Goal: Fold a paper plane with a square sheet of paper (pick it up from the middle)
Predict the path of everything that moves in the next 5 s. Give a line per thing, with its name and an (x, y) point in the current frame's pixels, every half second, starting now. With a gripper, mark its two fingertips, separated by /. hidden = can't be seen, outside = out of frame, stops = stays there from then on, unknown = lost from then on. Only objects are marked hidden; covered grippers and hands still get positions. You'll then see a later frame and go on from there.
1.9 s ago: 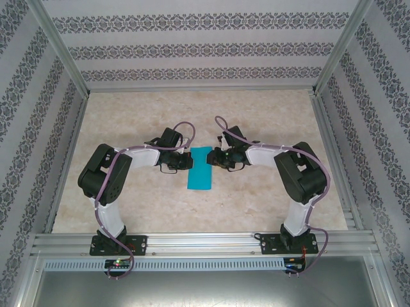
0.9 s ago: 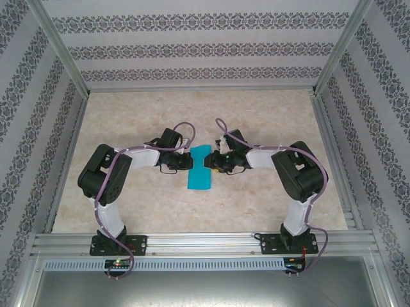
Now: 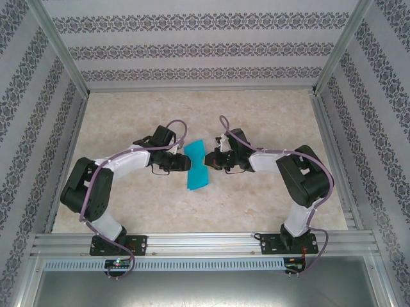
teal folded paper: (197, 164) (193, 150) (194, 143) (193, 143) (195, 150) (201, 160) (206, 166) stops
robot's left gripper: (180, 168)/(189, 168) (175, 163)/(186, 159) (180, 165)/(187, 160) (183, 160)/(185, 159) (184, 167)/(185, 167) (190, 175)/(191, 175) (194, 179)/(194, 179) (195, 179)/(195, 179) (199, 174)/(199, 174) (203, 173)/(204, 172) (207, 171)/(207, 171)
robot's right gripper: (203, 163)/(203, 163) (201, 149)/(201, 149) (201, 141)/(201, 141) (201, 142)/(201, 142) (201, 150)/(202, 151) (207, 160)/(210, 163) (218, 161)/(224, 163) (216, 166)/(218, 166) stops

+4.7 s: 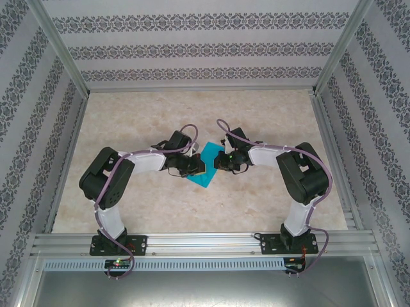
robot's left gripper: (205, 172)/(206, 172) (207, 171)/(208, 171) (209, 171)/(209, 171) (208, 172)/(209, 172) (209, 171)/(209, 171) (210, 172)/(210, 171) (210, 171)/(215, 169) (211, 170)/(215, 168) (211, 170)/(214, 169) (211, 170)/(215, 168) (212, 169)/(217, 167)

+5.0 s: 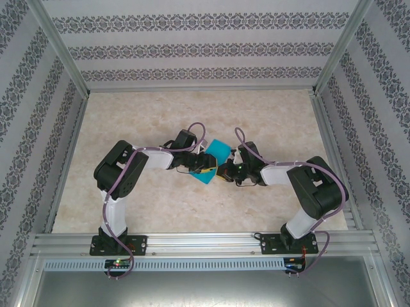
robot's left gripper: (212, 169)/(217, 167) (212, 168)/(217, 166) (212, 168)/(218, 165) (211, 167)/(217, 164) (211, 167)/(217, 163) (211, 167)/(216, 163) (210, 165)/(215, 161) (210, 158)/(215, 154) (209, 161)/(214, 158) stops
robot's right gripper: (216, 174)/(216, 174) (214, 173)/(214, 173) (215, 172)/(215, 172) (215, 170)/(215, 170) (215, 171)/(215, 171) (215, 172)/(215, 172) (215, 172)/(215, 172) (215, 172)/(215, 172) (218, 174)/(218, 174) (212, 164)/(212, 164) (212, 170)/(212, 170)

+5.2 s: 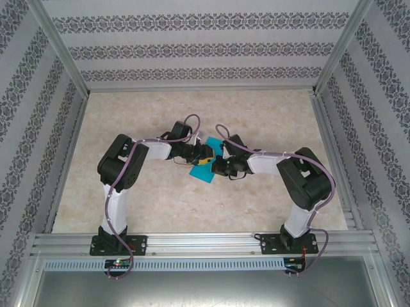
robot's left gripper: (210, 161)/(215, 157) (207, 157)/(213, 153) (208, 158)/(210, 157) stops
robot's right gripper: (213, 171)/(213, 171) (214, 170)/(214, 170) (214, 170)/(214, 170) (213, 171)/(213, 171) (213, 171)/(213, 171) (212, 169)/(214, 169) (203, 173)/(204, 173) (205, 176)/(205, 176) (206, 177)/(206, 177) (207, 179)/(207, 179) (209, 182)/(209, 182)

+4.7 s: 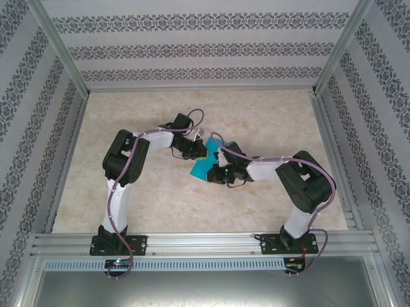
robot's right gripper: (208, 180)/(208, 180) (207, 176)/(207, 176) (203, 169)/(203, 169) (207, 174)/(207, 174) (212, 181)/(212, 181) (210, 166)/(210, 166) (211, 163)/(211, 163) (220, 166)/(221, 166) (218, 161)/(222, 163) (211, 164)/(215, 166) (210, 166)/(210, 166)

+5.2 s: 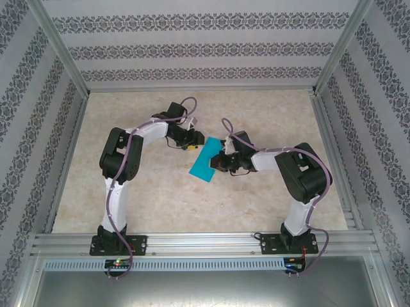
teal folded paper: (209, 159) (208, 157) (206, 148) (206, 143) (207, 139) (207, 140) (204, 142) (209, 140) stops
robot's left gripper: (197, 147)/(204, 145) (191, 154)/(199, 149) (195, 150)/(201, 142) (203, 140)/(207, 132) (204, 143)/(208, 135) (205, 144)/(208, 139) (205, 144)/(208, 141) (205, 145)/(206, 144) (207, 142)/(207, 141) (211, 141)/(212, 140) (210, 144)/(211, 143)
robot's right gripper: (210, 166)/(210, 166) (207, 162)/(207, 162) (205, 152)/(205, 152) (204, 144)/(204, 144) (206, 144)/(207, 144) (207, 145)/(208, 145) (208, 145)/(208, 145) (208, 145)/(208, 145) (212, 144)/(216, 149) (208, 147)/(212, 153) (211, 149)/(213, 152)

